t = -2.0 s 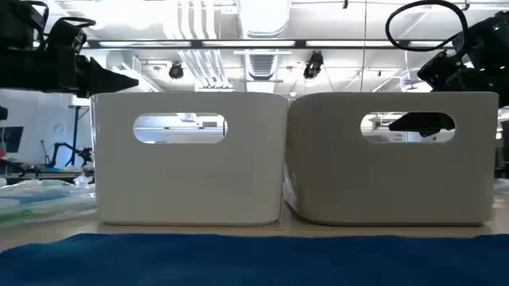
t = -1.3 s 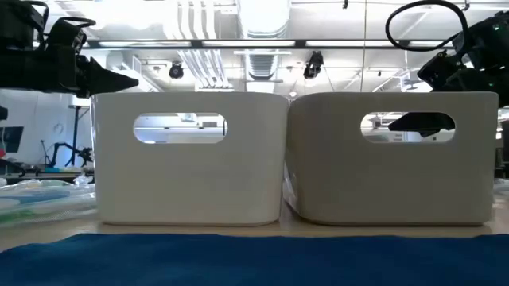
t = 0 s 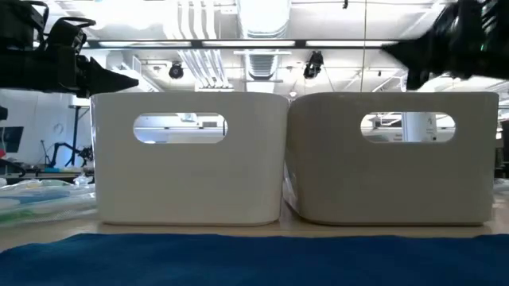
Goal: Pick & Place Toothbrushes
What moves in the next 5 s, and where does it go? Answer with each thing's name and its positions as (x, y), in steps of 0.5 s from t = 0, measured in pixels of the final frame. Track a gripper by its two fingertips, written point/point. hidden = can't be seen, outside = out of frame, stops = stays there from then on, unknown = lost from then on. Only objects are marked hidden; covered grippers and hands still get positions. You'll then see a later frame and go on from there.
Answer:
robot's right gripper: (379, 46)/(379, 46) outside (335, 31)/(335, 32) (356, 55)/(356, 55) (405, 59)/(405, 59) outside outside outside outside outside outside

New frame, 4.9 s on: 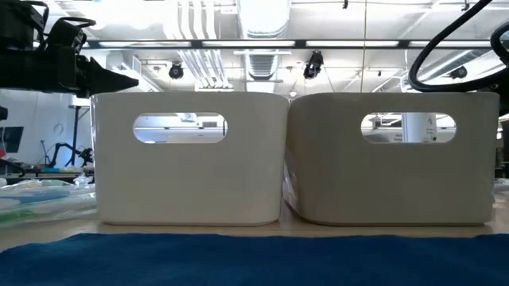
blue toothbrush in clear wrapper: hidden hidden hidden (460, 48) (424, 33) (382, 14) (353, 15) (352, 65) (363, 85) (375, 96) hidden
robot's right gripper: outside outside outside outside (417, 34)/(419, 37) (368, 19)/(370, 22) (342, 21)/(344, 25) (338, 69)/(341, 72) (343, 94)/(348, 96) (351, 109)/(355, 111) (358, 116)/(362, 118)

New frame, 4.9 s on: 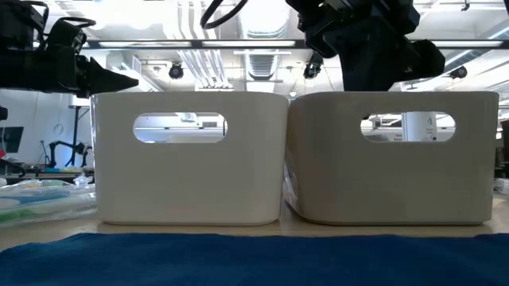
robot's right gripper: (355, 113)/(359, 115) (367, 134)/(371, 136) (367, 147)/(370, 148) (365, 159)/(369, 160) (363, 160)/(371, 163) (353, 153)/(368, 160) (335, 87)/(352, 101) (431, 61)/(439, 65) (506, 80)/outside outside outside

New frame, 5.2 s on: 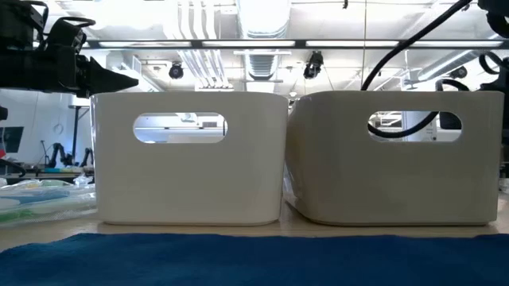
toothbrush in clear wrapper: (499, 187) (499, 189) (499, 189) (481, 166) (433, 139) (370, 99) (337, 88) hidden hidden hidden hidden
robot's right gripper: outside outside outside (486, 168)/(488, 169) (436, 146)/(437, 147) (356, 95)/(356, 95) (336, 99)/(337, 100) (330, 122)/(331, 122) (327, 139)/(328, 139) (324, 151)/(325, 151) (323, 157)/(324, 157)

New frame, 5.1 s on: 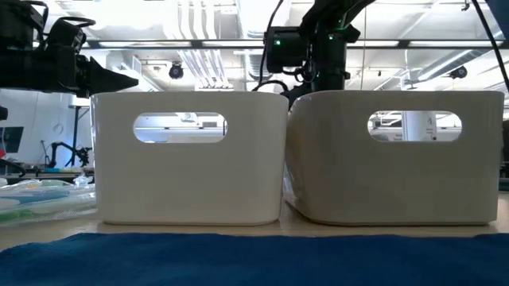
robot's right gripper: (323, 159)/(324, 159) (325, 171)/(326, 171) (323, 177)/(325, 177) (310, 164)/(320, 166) (303, 126)/(315, 130) (324, 59)/(326, 62) (358, 30)/(358, 30) (362, 59)/(362, 59) (383, 81)/(383, 81) (403, 88)/(403, 88) (405, 97)/(405, 97)

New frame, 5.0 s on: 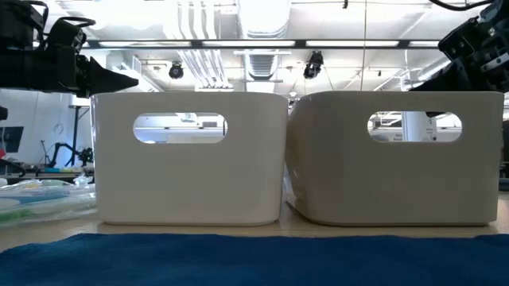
robot's left gripper: (138, 89)/(138, 89) (138, 89)/(138, 89) (138, 89)/(138, 89) (138, 89)/(138, 89) (139, 74)/(139, 74) (141, 65)/(140, 60) (147, 70)/(144, 63) (138, 96)/(142, 94) (129, 106)/(133, 108) (122, 129)/(118, 133) (117, 153)/(106, 156)

